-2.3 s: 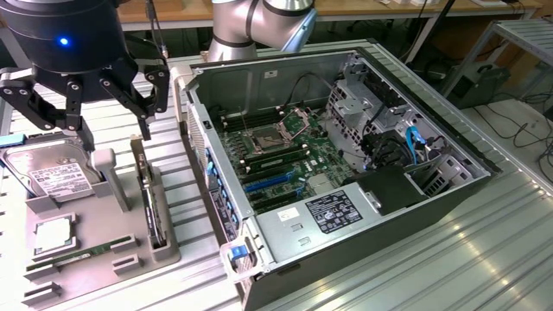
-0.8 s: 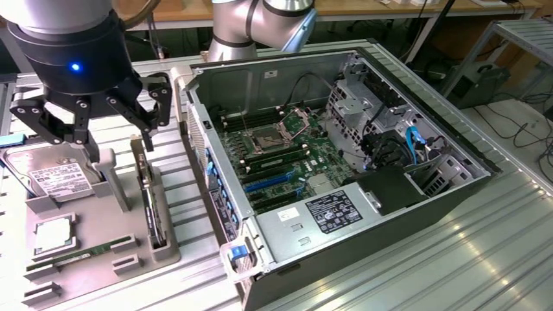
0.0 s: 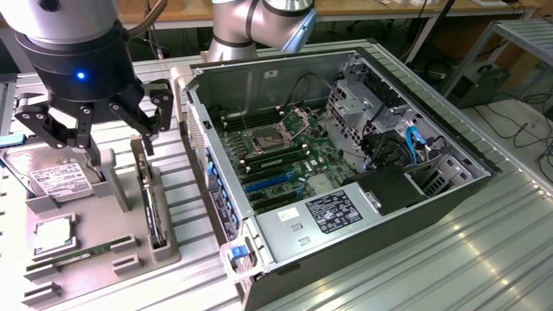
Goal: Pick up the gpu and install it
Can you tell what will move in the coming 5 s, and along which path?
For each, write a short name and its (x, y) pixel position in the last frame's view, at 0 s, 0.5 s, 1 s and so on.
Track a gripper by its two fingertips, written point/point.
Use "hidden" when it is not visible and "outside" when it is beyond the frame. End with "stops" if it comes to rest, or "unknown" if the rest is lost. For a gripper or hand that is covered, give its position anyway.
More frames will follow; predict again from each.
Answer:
gripper: (148, 152)/(100, 161) (149, 155)/(102, 165) (150, 159)/(103, 168) (157, 185)/(116, 194) (159, 191)/(119, 200) (160, 192)/(120, 201) (163, 196)/(125, 205) (165, 202)/(128, 211) (167, 205)/(130, 214) (168, 207)/(132, 216) (166, 208)/(135, 216)

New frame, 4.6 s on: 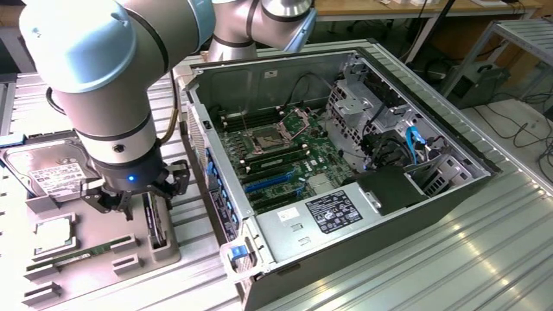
gripper: (168, 207)/(132, 216) (166, 208)/(135, 216) (166, 209)/(135, 217) (166, 210)/(136, 218) (166, 210)/(136, 218) (166, 210)/(137, 218) (163, 212)/(142, 217) (163, 212)/(143, 217) (163, 212)/(144, 217) (160, 213)/(148, 216) (160, 213)/(149, 216)

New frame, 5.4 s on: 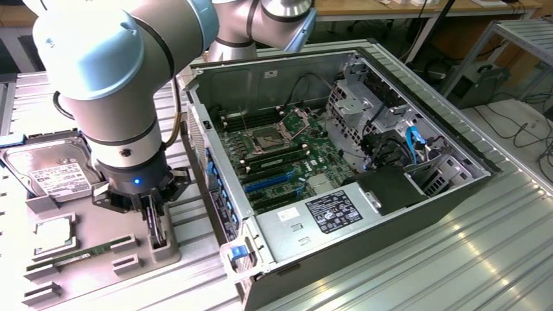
slim graphics card: (151, 198) (151, 198) (151, 198) (151, 198) (150, 196) (149, 193) (146, 188) (144, 183) (142, 178) (140, 173) (139, 169)
gripper: (161, 213)/(149, 216) (161, 213)/(149, 216) (161, 213)/(149, 216) (161, 213)/(149, 216) (160, 211)/(148, 214) (159, 207)/(147, 210) (157, 202)/(145, 205) (156, 197)/(143, 200) (154, 191)/(141, 194) (152, 186)/(139, 190) (151, 182)/(137, 185)

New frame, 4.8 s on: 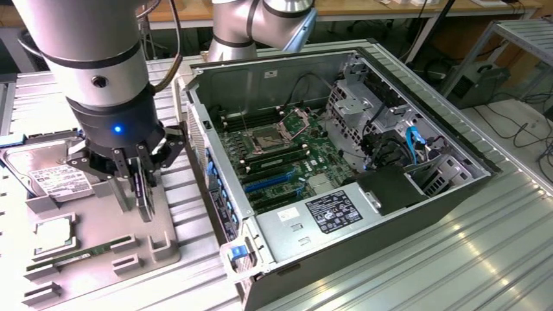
slim graphics card: (139, 170) (138, 167) (136, 163) (134, 156) (133, 153) (131, 148) (129, 141) (127, 134) (125, 128) (124, 124) (123, 121)
gripper: (151, 184)/(138, 187) (150, 179)/(136, 182) (149, 175)/(134, 178) (147, 168)/(132, 171) (145, 163)/(130, 166) (143, 157)/(128, 160) (141, 151)/(125, 154) (139, 145)/(123, 148) (137, 139)/(121, 142) (135, 132)/(118, 135) (135, 131)/(118, 134)

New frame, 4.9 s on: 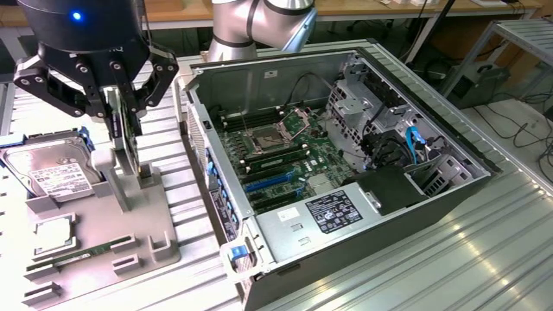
slim graphics card: (123, 121) (124, 121) (126, 120) (130, 120) (138, 118) (145, 117) (151, 116) (155, 116) (160, 115) (165, 114) (170, 113)
gripper: (135, 131)/(118, 134) (135, 131)/(118, 134) (136, 131)/(119, 133) (143, 129)/(126, 132) (149, 128)/(133, 131) (154, 127)/(137, 130) (159, 126)/(143, 129) (164, 125)/(148, 128) (169, 124)/(154, 127) (174, 124)/(158, 126) (178, 123)/(162, 125)

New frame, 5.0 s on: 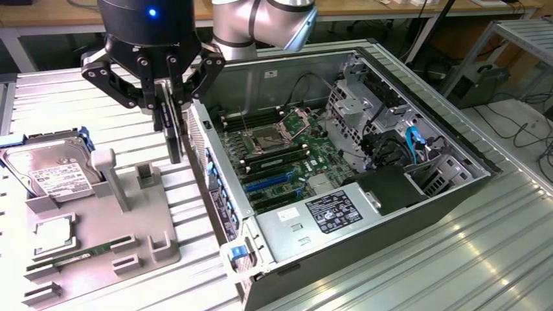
slim graphics card: (170, 113) (175, 112) (180, 111) (185, 110) (190, 110) (195, 109) (200, 109) (206, 108) (210, 107) (215, 106) (219, 105)
gripper: (178, 123)/(162, 125) (182, 122)/(167, 124) (186, 121)/(171, 124) (190, 120)/(175, 123) (196, 119)/(181, 122) (199, 119)/(185, 121) (204, 118)/(189, 120) (210, 117)/(196, 119) (213, 116)/(199, 118) (218, 115)/(204, 117) (222, 114)/(209, 116)

